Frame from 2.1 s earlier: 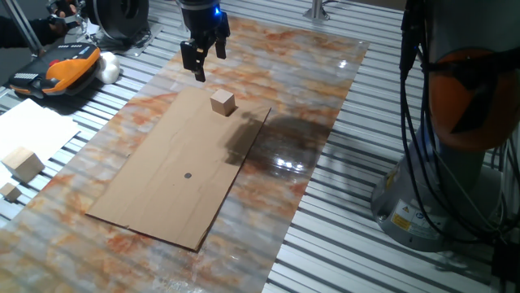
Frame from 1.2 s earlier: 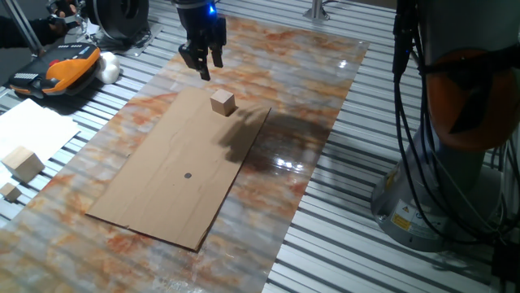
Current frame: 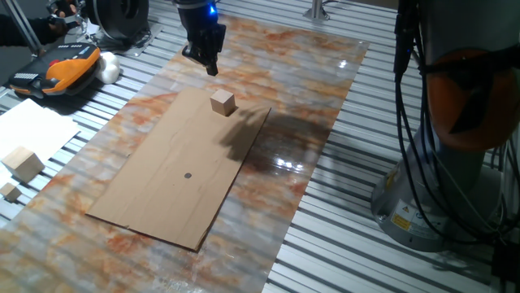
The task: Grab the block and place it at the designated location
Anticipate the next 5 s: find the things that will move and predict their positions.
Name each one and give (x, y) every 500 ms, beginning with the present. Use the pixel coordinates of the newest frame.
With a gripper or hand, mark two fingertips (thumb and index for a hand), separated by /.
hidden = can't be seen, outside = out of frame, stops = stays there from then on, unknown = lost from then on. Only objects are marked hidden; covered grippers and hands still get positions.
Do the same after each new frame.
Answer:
operator's hand: (63, 14)/(74, 8) (62, 13)/(73, 7) (57, 9)/(68, 3) outside outside outside outside outside (38, 4)/(47, 1) (48, 7)/(60, 2) (50, 7)/(62, 2)
gripper: (213, 72)/(213, 72) (213, 72)/(213, 72) (212, 72)/(212, 72) (212, 72)/(212, 72) (212, 72)/(212, 72) (212, 72)/(212, 72) (206, 73)/(215, 67) (199, 73)/(216, 61) (202, 89)/(223, 71) (211, 102)/(230, 85) (215, 104)/(232, 88)

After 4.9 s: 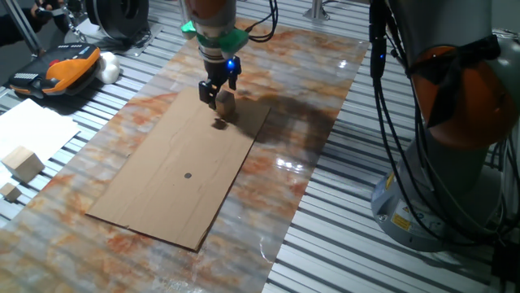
small wooden block: (223, 103) (223, 102) (222, 97) (220, 95) (216, 99) (210, 108) (204, 111) (196, 113) (188, 115) (179, 142) (177, 157)
gripper: (213, 105)/(232, 88) (217, 104)/(231, 90) (219, 101)/(228, 91) (217, 97)/(226, 87) (212, 97)/(225, 88) (202, 109)/(217, 101) (199, 113)/(214, 105) (199, 113)/(213, 104) (183, 115)/(199, 107) (171, 138)/(188, 130) (163, 161)/(180, 152)

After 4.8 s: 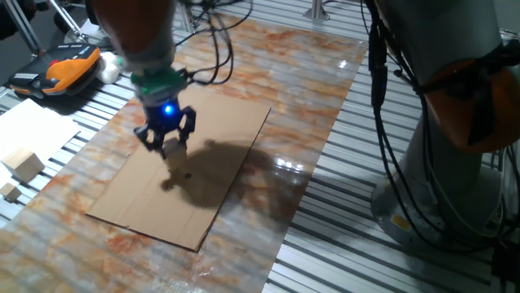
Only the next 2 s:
small wooden block: (175, 154) (180, 163) (186, 166) stops
gripper: (164, 155)/(182, 147) (174, 165)/(189, 154) (177, 170)/(193, 160) (175, 170)/(193, 160) (171, 161)/(189, 152)

